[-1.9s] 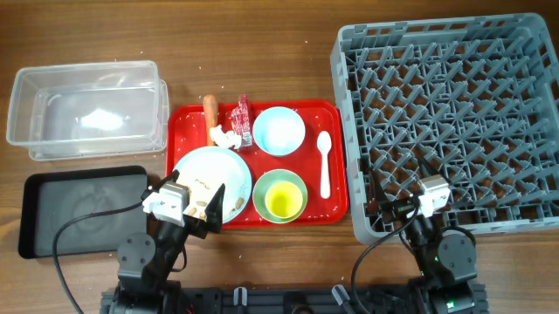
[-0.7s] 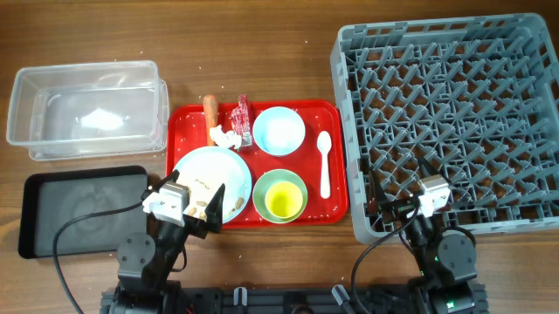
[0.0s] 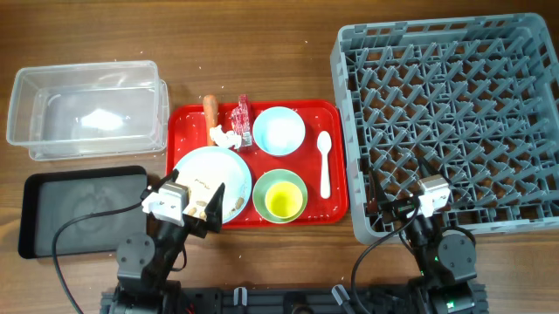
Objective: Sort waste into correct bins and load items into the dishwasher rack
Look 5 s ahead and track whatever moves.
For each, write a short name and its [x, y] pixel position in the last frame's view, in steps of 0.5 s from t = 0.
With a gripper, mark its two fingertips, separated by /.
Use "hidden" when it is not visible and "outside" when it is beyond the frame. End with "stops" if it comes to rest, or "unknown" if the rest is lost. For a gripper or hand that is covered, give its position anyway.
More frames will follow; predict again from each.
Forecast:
yellow cup: [284, 200] [284, 200] [284, 200] [284, 200] [280, 181] [273, 149] [258, 128] [260, 133] [260, 138] [289, 121] [386, 147]
robot's left gripper: [179, 171]/[222, 185] [186, 158]/[230, 183] [192, 123]/[233, 129] [243, 179]/[271, 179] [268, 192]/[270, 193] [256, 152]/[256, 152] [249, 132]/[249, 131] [255, 137]/[255, 137] [255, 137]/[255, 136] [248, 136]/[259, 127] [239, 133]/[258, 124]
robot's right gripper: [372, 171]/[418, 158] [372, 169]/[414, 155] [370, 142]/[415, 139] [347, 135]/[388, 136] [350, 137]/[390, 141] [348, 137]/[384, 140] [299, 142]/[312, 116] [266, 160]/[267, 131] [266, 159]/[267, 131] [300, 133]/[305, 115] [400, 141]/[424, 152]

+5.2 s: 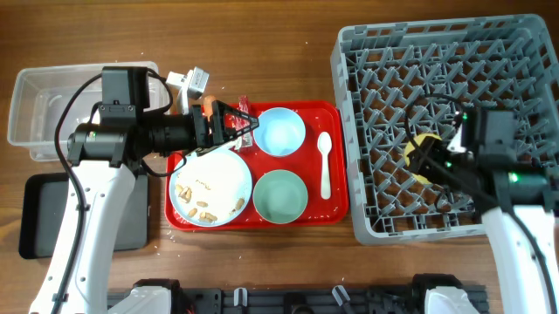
yellow cup: [425, 158] [407, 161] hidden hidden hidden [407, 161] [407, 161] [407, 161] [407, 161] [407, 161] hidden
green bowl: [280, 196] [280, 196] [280, 196] [315, 164] [350, 131] [383, 102] [404, 89] [426, 76] hidden [405, 105] [405, 105]
robot's left gripper: [238, 132]/[257, 123] [237, 134]/[257, 124] [223, 126]/[241, 115] [143, 151]/[177, 125] [131, 154]/[167, 126] stops
robot's right gripper: [415, 158]/[441, 171] [394, 141]/[429, 156] [311, 159]/[338, 153] [300, 195]/[316, 192] [320, 187]/[320, 187] [467, 101]/[468, 102] [488, 71]/[488, 71] [468, 70]/[469, 70] [420, 83]/[447, 81] [317, 102]/[344, 98] [298, 141]/[301, 141]

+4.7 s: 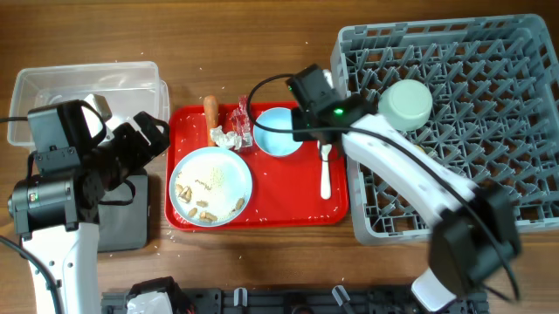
light blue bowl: [279, 132] [280, 137] [410, 106] [539, 76] [528, 82] [530, 79] [528, 82] [501, 87] [481, 90] stops
robot's right gripper: [299, 125]/[320, 124] [307, 138]/[307, 138] [465, 69]/[466, 69] [554, 83]/[554, 83] [544, 83]/[544, 83] [546, 76]/[546, 76] [545, 78]/[545, 78] [494, 72]/[522, 64] [436, 42]/[470, 33] [307, 127]/[335, 117] [272, 175]/[307, 165]

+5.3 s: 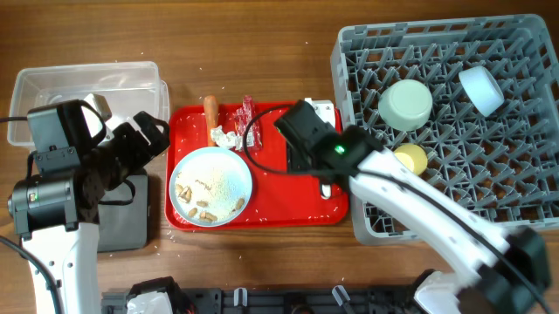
white plastic spoon: [325, 164] [325, 164] [323, 162] [319, 157] [333, 137] [365, 103] hidden hidden hidden hidden hidden
robot's right gripper: [298, 154]/[329, 152] [313, 153]/[330, 152] [315, 162]/[332, 161] [318, 167]/[322, 167] [328, 122]/[329, 122] [354, 113]/[373, 110] [345, 132]/[392, 110] [402, 153]/[462, 137] [405, 169]/[454, 169] [395, 161]/[442, 158] [395, 161]/[441, 158]

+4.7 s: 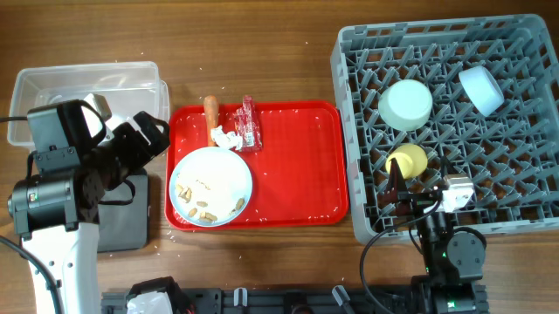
red snack wrapper: [248, 125] [248, 125] [248, 125] [248, 125] [248, 125] [248, 125] [248, 125] [248, 125] [203, 89] [103, 80] [122, 98]
robot's left gripper: [130, 154]/[166, 126] [132, 153]/[168, 126] [143, 143]/[186, 139] [141, 149]/[183, 144] [150, 131]/[195, 135] [183, 114]/[222, 116] [236, 119]/[274, 116] [244, 119]/[256, 118] [198, 76]/[198, 76] [90, 83]/[110, 60] [156, 100]/[191, 80]

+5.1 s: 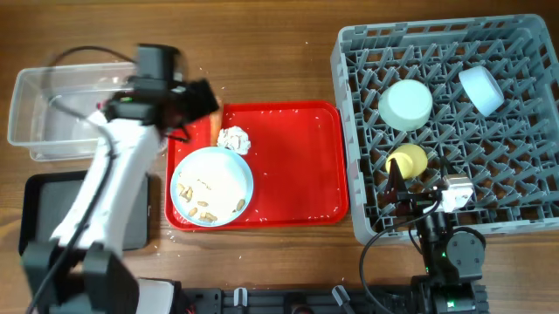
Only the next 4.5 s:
crumpled white napkin: [233, 140] [246, 137] [237, 115] hidden hidden [98, 128] [98, 128] hidden hidden [98, 128]
orange carrot: [215, 120] hidden [215, 120] [215, 120] [215, 120] [215, 120] [208, 117] [163, 176] [132, 217] [122, 231]
robot's left gripper: [181, 113]/[214, 99] [227, 138]/[245, 135] [232, 129]/[232, 129] [87, 91]/[90, 88] [151, 106]/[184, 88] [206, 116]/[224, 113] [201, 102]/[205, 101] [141, 161]/[144, 157] [108, 237]/[108, 209] [148, 201]/[164, 169]

